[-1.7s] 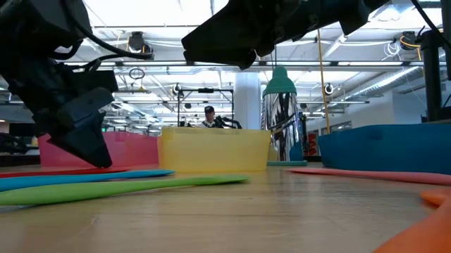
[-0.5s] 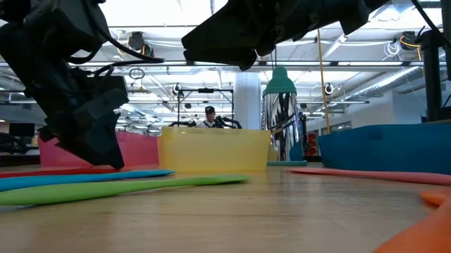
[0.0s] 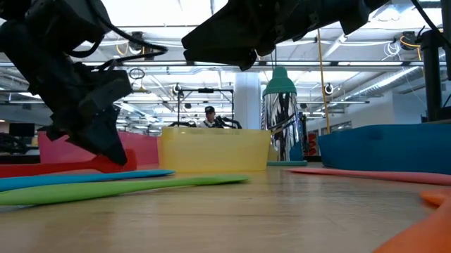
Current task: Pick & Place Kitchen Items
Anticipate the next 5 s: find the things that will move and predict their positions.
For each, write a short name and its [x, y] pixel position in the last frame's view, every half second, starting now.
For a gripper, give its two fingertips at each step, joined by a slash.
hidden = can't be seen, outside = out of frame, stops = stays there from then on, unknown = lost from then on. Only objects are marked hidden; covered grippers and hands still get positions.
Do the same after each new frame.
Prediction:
red spatula: [63, 167] [65, 144] [132, 74] [195, 88] hidden hidden hidden hidden hidden hidden hidden
robot's left gripper: [117, 167]/[119, 166] [114, 154]/[115, 154] [192, 37]/[193, 36] [224, 64]/[225, 63] [222, 126]/[223, 125] [212, 142]/[216, 141] [215, 134]/[223, 130] [212, 52]/[215, 44] [158, 28]/[152, 13] [152, 43]/[147, 31] [152, 45]/[147, 33]
robot's right gripper: [183, 42]/[185, 53] [183, 43]/[185, 54] [208, 82]/[209, 92] [224, 88]/[221, 98] [222, 85]/[219, 95] [222, 87]/[220, 96] [223, 88]/[219, 95] [232, 73]/[223, 86] [207, 103]/[201, 117] [225, 185]/[222, 182] [224, 187]/[219, 179]

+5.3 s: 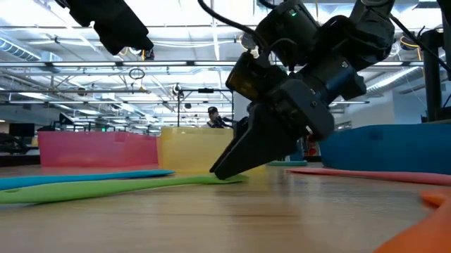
green spatula: [113, 187] [116, 185] [117, 184] [119, 184] [120, 183] [118, 180] [118, 172] [137, 117] [235, 49] [219, 86] [215, 125]
robot's left gripper: [152, 45]/[147, 33] [152, 45]/[146, 33] [152, 46]/[146, 34] [142, 50]/[135, 37] [143, 49]/[136, 37] [143, 49]/[137, 37] [143, 49]/[137, 37] [143, 50]/[137, 37] [143, 49]/[137, 37] [146, 46]/[139, 33] [148, 47]/[143, 35]
robot's right gripper: [229, 192]/[225, 187] [246, 207]/[240, 201] [233, 194]/[233, 194] [227, 142]/[222, 141] [243, 174]/[233, 171] [244, 199]/[236, 193] [224, 180]/[223, 180] [232, 128]/[231, 128] [270, 58]/[270, 58] [238, 97]/[238, 97] [246, 133]/[246, 133]

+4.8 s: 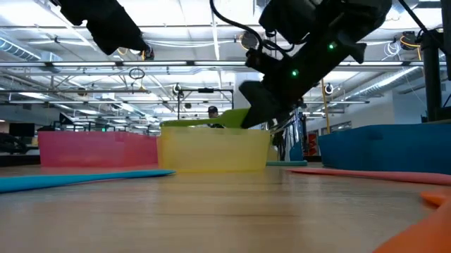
green spatula: [213, 121] [217, 131] hidden hidden hidden hidden hidden hidden hidden hidden hidden
blue spatula: [76, 179] [76, 179] [76, 179] [76, 179] [78, 178] [81, 177] [82, 177] [82, 177] [86, 174] [88, 167] [86, 159]
robot's left gripper: [145, 46]/[139, 33] [148, 47]/[142, 36] [148, 51]/[142, 40] [143, 110]/[142, 103] [138, 174]/[144, 172] [147, 172]/[153, 171] [153, 170]/[153, 170] [161, 162]/[166, 163] [162, 185]/[170, 188] [154, 181]/[159, 186] [158, 180]/[158, 180]
robot's right gripper: [243, 126]/[243, 125] [246, 138]/[247, 138] [239, 136]/[245, 136] [212, 106]/[216, 107] [201, 83]/[207, 86] stops

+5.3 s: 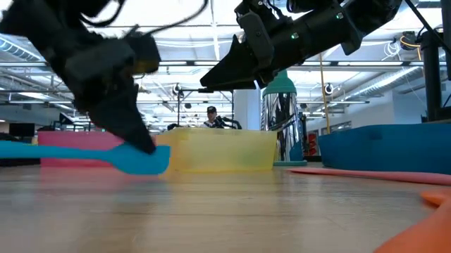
blue spatula: [82, 155] [93, 103] [161, 71] [196, 81] hidden hidden hidden hidden hidden hidden hidden
orange spatula: [437, 229] [437, 229] [437, 229] [437, 229] [437, 229] [437, 229] [437, 229] [437, 229] [437, 229] [424, 228] [402, 226]
robot's left gripper: [153, 148]/[153, 148] [174, 84]/[175, 83] [218, 34]/[218, 34] [223, 66]/[223, 66] [230, 120]/[230, 120] [229, 145]/[228, 146] [236, 134]/[234, 139] [241, 68]/[239, 70] [232, 59]/[228, 58] stops
robot's right gripper: [201, 81]/[207, 86] [210, 98]/[215, 100] [223, 84]/[223, 89] [236, 72]/[232, 80] [239, 77]/[236, 87] [238, 77]/[236, 87] [250, 73]/[244, 85] [365, 79]/[312, 100] outside/[450, 173] outside/[413, 185] outside/[416, 215]

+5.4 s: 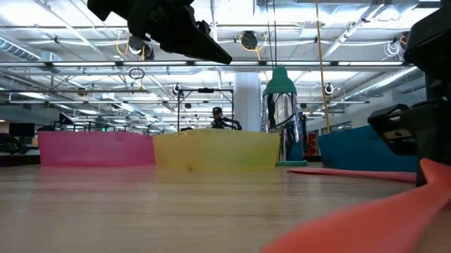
orange spatula: [384, 225] [336, 164] [287, 100] [244, 51] [217, 41] [208, 77] [210, 128] [210, 138] hidden hidden hidden
robot's left gripper: [230, 60]/[225, 58] [229, 60]/[225, 58] [227, 60]/[223, 57] [192, 38]/[185, 39] [136, 28]/[132, 31] [119, 44]/[113, 47] [116, 47]/[109, 49] stops
robot's right gripper: outside/[435, 217] [450, 194]/[444, 193] [403, 167]/[397, 167] [290, 68]/[289, 69] [237, 45]/[238, 46] [219, 90]/[220, 90] [225, 134]/[227, 134] [225, 141]/[228, 141] [211, 115]/[217, 115] [210, 80]/[216, 82] [258, 123]/[264, 124]

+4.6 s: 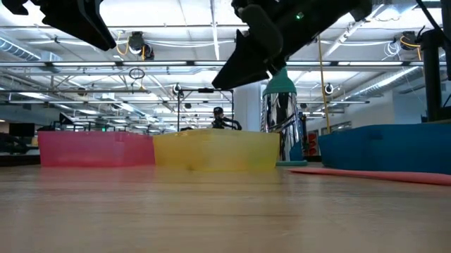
pink spatula: [377, 175] [377, 175] [377, 175] [377, 175] [377, 175] [377, 174] [376, 173] [367, 169] [357, 165] [311, 134] [252, 92]
robot's right gripper: [214, 83]/[221, 86] [271, 134]/[277, 134] [289, 157]/[296, 156] [298, 168]/[306, 167] [299, 175]/[308, 171] [297, 174]/[309, 171] [301, 175]/[310, 174] [292, 174]/[296, 173] [281, 165]/[282, 165] [257, 130]/[257, 131] [196, 42]/[196, 42]

